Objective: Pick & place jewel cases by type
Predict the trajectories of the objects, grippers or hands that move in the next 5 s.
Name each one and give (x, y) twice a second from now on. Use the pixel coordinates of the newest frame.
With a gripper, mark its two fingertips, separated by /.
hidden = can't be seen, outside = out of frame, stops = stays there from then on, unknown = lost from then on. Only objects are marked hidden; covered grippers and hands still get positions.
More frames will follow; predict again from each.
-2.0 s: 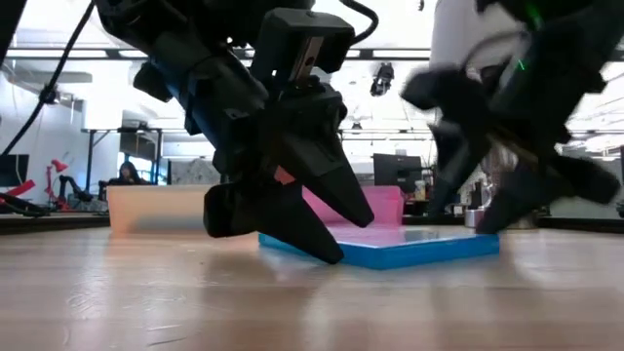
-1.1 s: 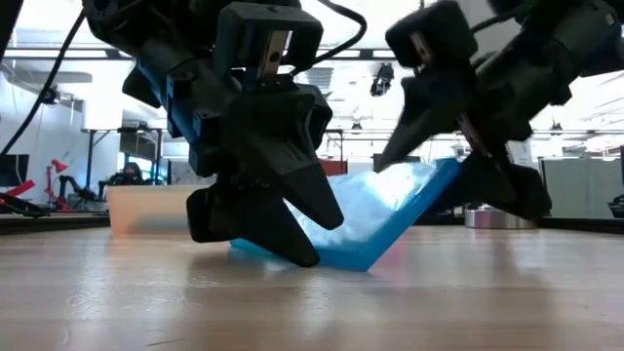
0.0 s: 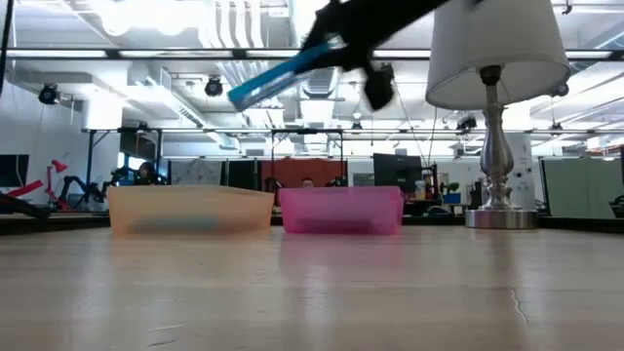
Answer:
blue jewel case: (283, 74) (216, 144) (205, 180) (206, 198) (206, 198) (202, 200) (180, 208) (168, 214) stops
orange plastic bin: (190, 210) (190, 210) (186, 210) (184, 210) (184, 210) (183, 210) (174, 210) (169, 210) (169, 210) (169, 210) (182, 210)
robot's left gripper: outside outside outside outside (116, 44)/(113, 10) (128, 50)/(129, 19) (126, 60)/(127, 30) (89, 134)/(96, 114) (129, 159)/(135, 150) (156, 172)/(164, 166) (224, 185)/(232, 177)
robot's right gripper: (298, 73)/(299, 74) (230, 129)/(231, 132) (192, 135)/(211, 156) (211, 80)/(241, 97) (249, 139)/(269, 149) (227, 174)/(244, 187) (218, 135)/(234, 150) (229, 114)/(250, 124) (284, 80)/(307, 87) (316, 66)/(340, 72) (326, 59)/(349, 64)

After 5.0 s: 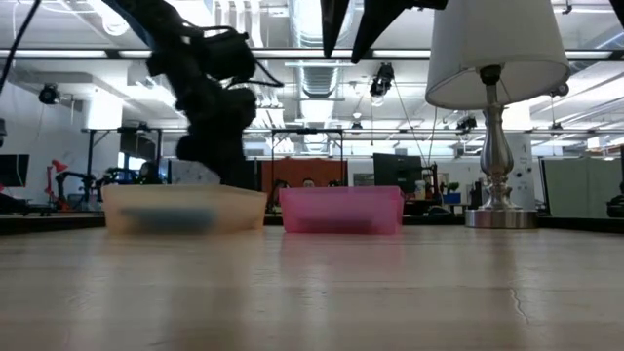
pink plastic bin: (341, 210) (341, 210) (343, 210) (344, 210) (351, 210) (365, 210) stops
robot's left gripper: (231, 182)/(240, 175) (263, 147)/(271, 138) (267, 188)/(277, 180) (288, 154)/(297, 145) (298, 196)/(309, 191) (277, 142)/(287, 130) outside outside outside outside outside
robot's right gripper: (328, 58)/(351, 63) (372, 27)/(393, 34) (451, 41)/(475, 48) (453, 43)/(475, 50) (453, 47)/(475, 53) (446, 36)/(466, 43) outside outside outside outside (460, 10)/(460, 10)

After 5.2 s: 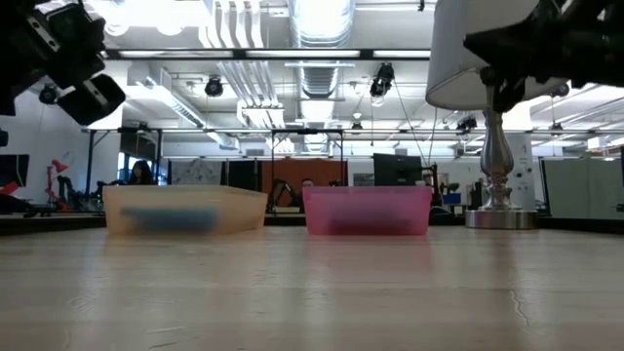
robot's left gripper: (94, 16)/outside (95, 23)/outside (151, 77)/(136, 56) (153, 86)/(137, 75) (154, 94)/(139, 84) stops
robot's right gripper: (462, 36)/(462, 36) (462, 81)/(462, 81) (462, 82)/(462, 82) (462, 84)/(462, 84) (462, 84)/(462, 84) (472, 64)/(472, 64) (524, 16)/(524, 16) (532, 25)/(532, 25) (550, 30)/(550, 30) (548, 38)/(548, 38) (548, 37)/(548, 37)

